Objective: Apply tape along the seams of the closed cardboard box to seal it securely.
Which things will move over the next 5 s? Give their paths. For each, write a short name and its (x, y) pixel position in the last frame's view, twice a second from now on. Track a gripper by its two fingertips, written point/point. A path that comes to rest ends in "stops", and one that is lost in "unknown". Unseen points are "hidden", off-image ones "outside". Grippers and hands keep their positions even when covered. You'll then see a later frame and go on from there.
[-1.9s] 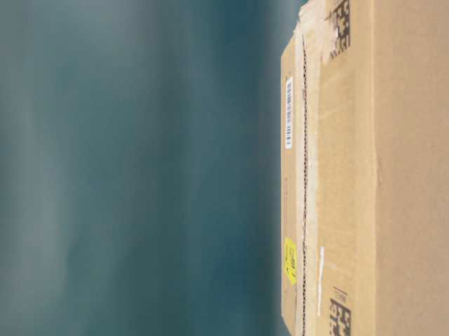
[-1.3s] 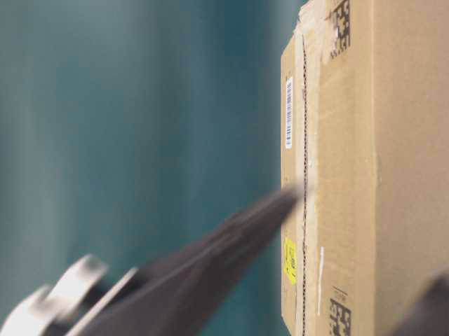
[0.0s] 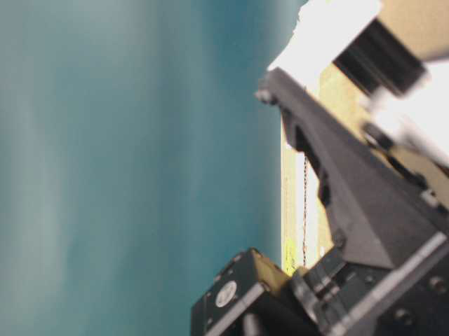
strip of tan tape: hidden hidden hidden (249, 22) (269, 88) (289, 153) (295, 178) (297, 181) (299, 183) stops
left gripper: outside outside outside (250, 23)/(263, 24) (254, 96)/(264, 98) (257, 169)/(265, 173) (282, 205)/(286, 216) (291, 211)/(294, 224) stops
right gripper: outside outside outside outside outside outside outside outside (79, 93)/(88, 94) (173, 174)/(187, 176) (258, 187)/(275, 189)

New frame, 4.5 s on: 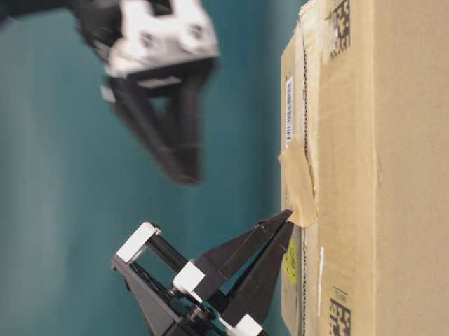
strip of tan tape: (299, 183) (301, 183) (304, 184) (307, 183) (307, 185) (307, 188) (307, 191) (305, 193) (302, 194) (303, 194) (307, 192)
left gripper: (291, 211)/(293, 223) (291, 211)/(293, 223) (289, 209)/(292, 221) (279, 202)/(288, 214) (268, 194)/(295, 225) (256, 192)/(289, 230) (244, 189)/(283, 235) (221, 188)/(261, 230) (181, 189)/(211, 208) (250, 183)/(260, 189) (300, 178)/(308, 184)
right gripper: (182, 183)/(196, 184) (266, 188)/(283, 190) (287, 187)/(301, 189) (291, 184)/(305, 186) (291, 184)/(305, 185) (292, 183)/(306, 185) (292, 183)/(306, 184) (273, 176)/(286, 177) (222, 160)/(230, 159) (250, 192)/(259, 192) (275, 201)/(285, 199)

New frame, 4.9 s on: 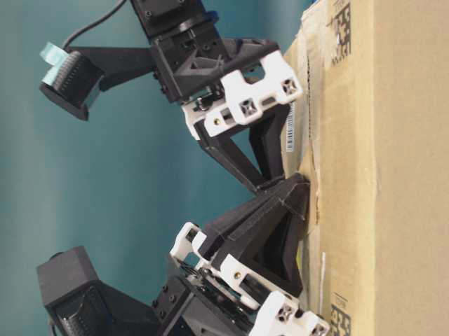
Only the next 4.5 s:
left gripper: (300, 175)/(307, 181) (302, 190)/(309, 197) (289, 241)/(298, 246) (280, 208)/(290, 215) (296, 194)/(307, 201) outside outside outside outside outside
right gripper: (270, 200)/(281, 199) (294, 202)/(304, 201) (297, 145)/(304, 144) (284, 173)/(291, 172) (294, 193)/(303, 192) outside outside outside outside outside

